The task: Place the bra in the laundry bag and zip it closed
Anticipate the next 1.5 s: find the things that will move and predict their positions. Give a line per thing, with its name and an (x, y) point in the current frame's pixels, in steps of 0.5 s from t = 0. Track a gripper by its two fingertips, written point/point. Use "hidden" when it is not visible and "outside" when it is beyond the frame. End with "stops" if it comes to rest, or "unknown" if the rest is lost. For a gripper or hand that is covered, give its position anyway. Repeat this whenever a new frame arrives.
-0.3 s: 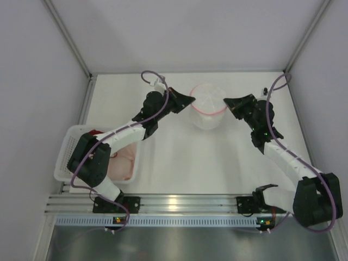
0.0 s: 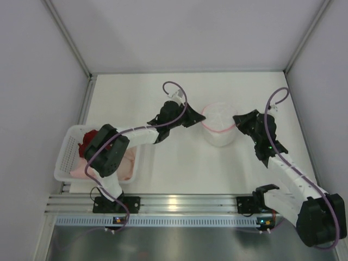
robot's left gripper: (205, 118)/(205, 118) (205, 123)/(214, 121) (162, 97)/(179, 97) (124, 134)/(140, 132)
robot's right gripper: (235, 117)/(235, 117) (235, 119)/(245, 126) (249, 97)/(268, 103) (242, 123)/(259, 126)

